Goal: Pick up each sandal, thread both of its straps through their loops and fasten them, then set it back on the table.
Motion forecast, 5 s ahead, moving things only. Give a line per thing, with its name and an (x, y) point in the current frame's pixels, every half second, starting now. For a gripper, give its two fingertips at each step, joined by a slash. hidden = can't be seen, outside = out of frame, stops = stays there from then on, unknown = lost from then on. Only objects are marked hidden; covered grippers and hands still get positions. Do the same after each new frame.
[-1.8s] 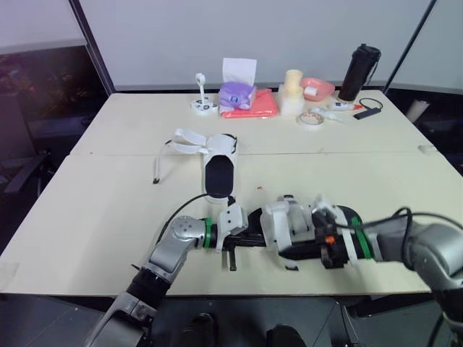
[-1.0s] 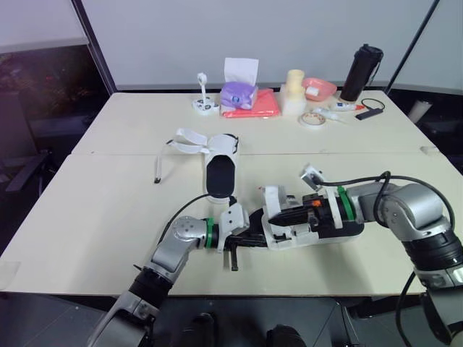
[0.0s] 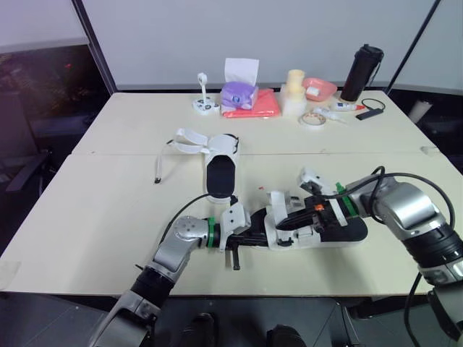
right gripper: (276, 228)/(276, 225) (279, 236)/(279, 232) (279, 238)/(280, 234) (277, 247)/(279, 244) (293, 254)/(293, 224) (297, 257)/(306, 233) (295, 251)/(305, 228) (291, 254)/(301, 234) (284, 265)/(296, 246) (277, 265)/(288, 246) (272, 266)/(283, 247)

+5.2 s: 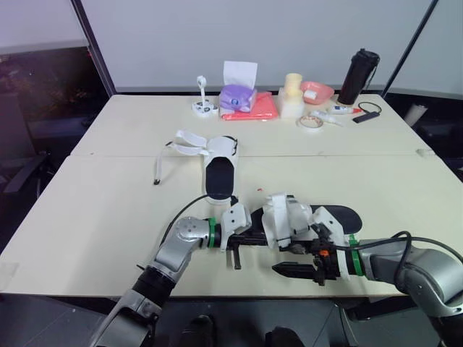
white sandal with black insole: (305, 223) (304, 224) (306, 226) (306, 226) (301, 220) (297, 215) stops
right gripper: (271, 267)/(282, 248) (275, 260)/(280, 251) (283, 274)/(285, 269) (288, 287)/(290, 281) (271, 214)/(272, 211) (265, 208)/(268, 203) (265, 197)/(272, 185) (264, 195)/(270, 182) (261, 199)/(262, 190) (259, 203)/(254, 197) (258, 200)/(254, 194)

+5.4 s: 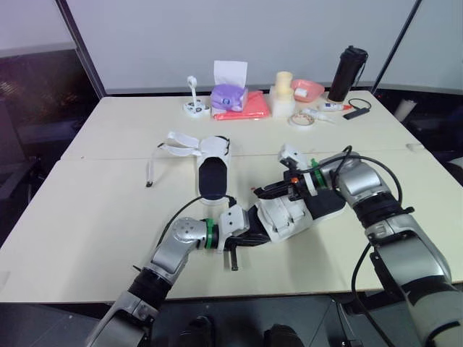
white sandal with black insole: (293, 214) (293, 214) (293, 214) (293, 214) (293, 214) (293, 216) (296, 218) (307, 190) (321, 178) (329, 178) (331, 178)
left gripper: (275, 239)/(275, 235) (275, 240)/(275, 236) (276, 240)/(276, 236) (265, 229)/(264, 225) (248, 202)/(247, 200) (235, 196)/(234, 193) (233, 194)/(232, 192) (237, 194)/(236, 192) stops
right gripper: (258, 197)/(253, 191) (256, 194)/(256, 182) (254, 191)/(259, 172) (269, 185)/(278, 160) (297, 186)/(304, 156) (293, 206)/(291, 179) (271, 201)/(267, 191) (283, 171)/(283, 164) (304, 159)/(306, 153) (317, 162)/(324, 149) (319, 174)/(327, 155)

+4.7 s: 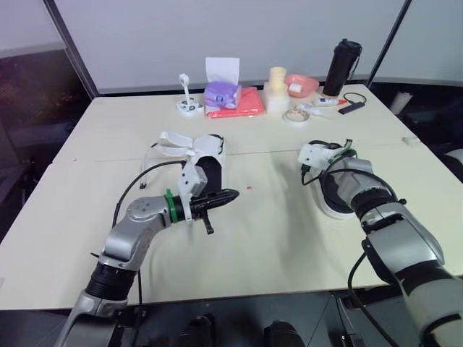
white sandal with black insole: (208, 166) (208, 166) (210, 166) (212, 166) (212, 166) (215, 166) (230, 177) (245, 220) (243, 231) stops
left gripper: (240, 194)/(239, 192) (240, 192)/(239, 190) (226, 174)/(219, 166) (212, 154)/(207, 144) (212, 148)/(211, 141) (219, 147)/(217, 144) (233, 160)/(231, 156) (253, 207)/(256, 204) (251, 224)/(253, 220) (234, 228)/(250, 211) (222, 208)/(224, 182)
right gripper: (318, 163)/(328, 147) (319, 180)/(327, 160) (290, 193)/(305, 173) (262, 203)/(283, 188) (257, 205)/(280, 193) (262, 202)/(285, 189) (286, 191)/(308, 176) (317, 182)/(337, 161) (317, 184)/(337, 162) (314, 188)/(333, 167) (308, 198)/(327, 177)

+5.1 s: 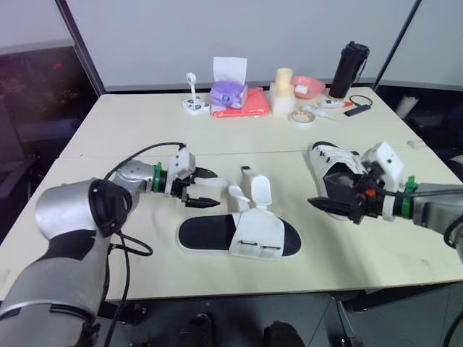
white sandal with black insole: (337, 179) (327, 177) (327, 177) (327, 177) (325, 177) (325, 177) (327, 178) (330, 179) (336, 181) stops
white sandal with black insole: (241, 233) (234, 232) (233, 232) (234, 232) (232, 232) (231, 231) (233, 230) (236, 230) (241, 232) stops
left gripper: (221, 203)/(218, 176) (226, 171)/(219, 153) (221, 185)/(215, 169) (225, 191)/(218, 185) (231, 190)/(223, 193) (235, 189)/(227, 194) (240, 190)/(232, 195) (243, 191)/(235, 195) (240, 190)/(233, 195) (245, 189)/(237, 194) (247, 189)/(239, 194)
right gripper: (307, 200)/(325, 179) (294, 223)/(296, 220) (276, 231)/(277, 227) (270, 237)/(271, 232) (268, 242)/(269, 238) (267, 242)/(267, 238) (266, 239)/(266, 234) (268, 236)/(268, 231) (276, 239)/(276, 235) (276, 241)/(276, 236) (275, 236)/(275, 232)

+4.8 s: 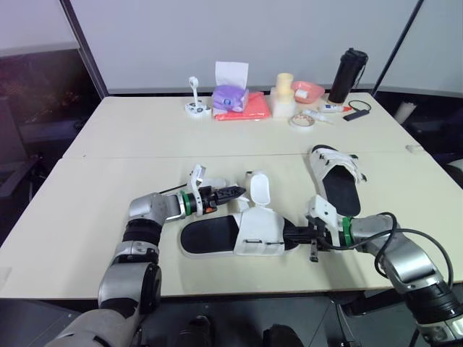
left gripper: (247, 189)/(239, 194) (248, 184)/(240, 191) (252, 157)/(243, 172) (252, 141)/(246, 156) (254, 134)/(245, 147) (257, 160)/(252, 164) (259, 206)/(260, 199) (260, 252)/(268, 233) (258, 272)/(266, 247) (250, 252)/(249, 230) (245, 239)/(238, 219)

